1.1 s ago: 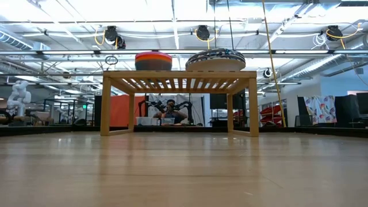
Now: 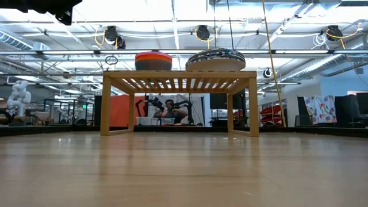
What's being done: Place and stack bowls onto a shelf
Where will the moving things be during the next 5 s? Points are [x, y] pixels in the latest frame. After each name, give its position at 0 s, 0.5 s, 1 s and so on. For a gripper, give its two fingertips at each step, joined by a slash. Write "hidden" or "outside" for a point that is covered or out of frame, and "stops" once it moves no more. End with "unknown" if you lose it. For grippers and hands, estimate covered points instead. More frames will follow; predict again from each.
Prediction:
robot's left gripper: outside [89, 10]/[85, 7] [91, 21]/[87, 19] [95, 30]/[91, 28] [92, 41]/[88, 40] [92, 46]/[88, 45] [95, 54]/[91, 53] [94, 61]/[90, 60] [94, 61]/[90, 60] [93, 64]/[89, 63] [93, 66]/[89, 65]
robot's right gripper: outside outside outside outside outside outside outside outside outside/[311, 8] [326, 2]/[310, 13] [326, 7]/[310, 17]

